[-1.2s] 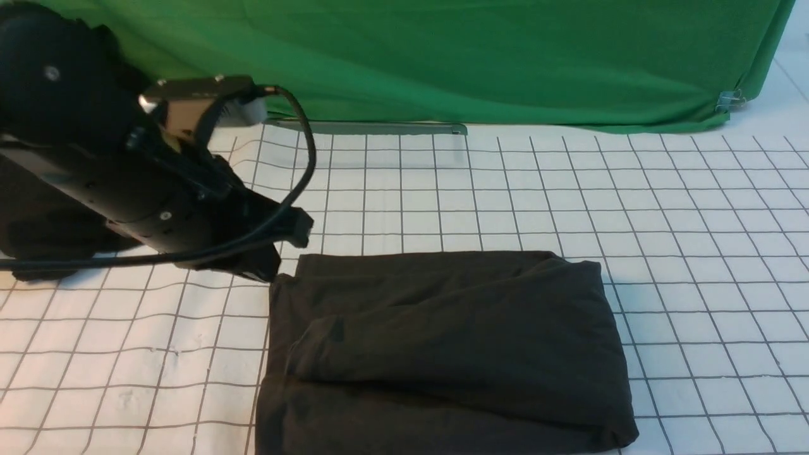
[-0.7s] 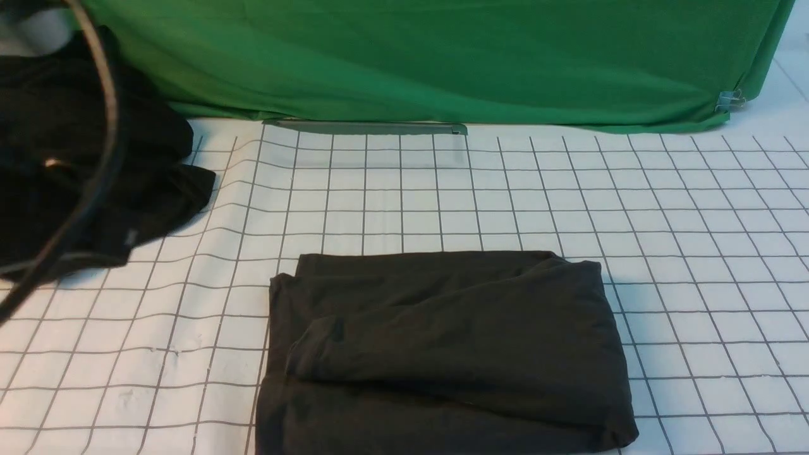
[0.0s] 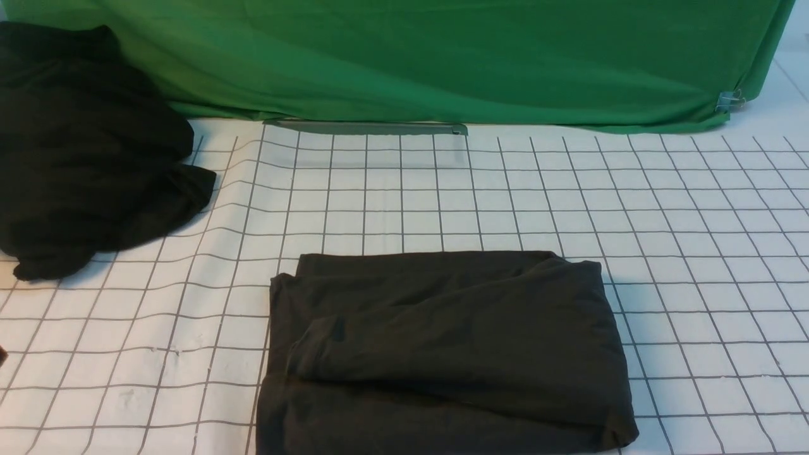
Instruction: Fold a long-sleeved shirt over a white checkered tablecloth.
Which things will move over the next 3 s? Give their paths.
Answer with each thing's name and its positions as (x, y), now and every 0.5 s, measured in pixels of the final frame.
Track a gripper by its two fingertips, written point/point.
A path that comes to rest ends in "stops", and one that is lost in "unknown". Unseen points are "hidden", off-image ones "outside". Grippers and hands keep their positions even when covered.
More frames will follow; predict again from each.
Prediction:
robot's left gripper: outside (37, 373)/(40, 374) (8, 384)/(11, 384) (40, 417)/(44, 417) (21, 416)/(25, 416) stops

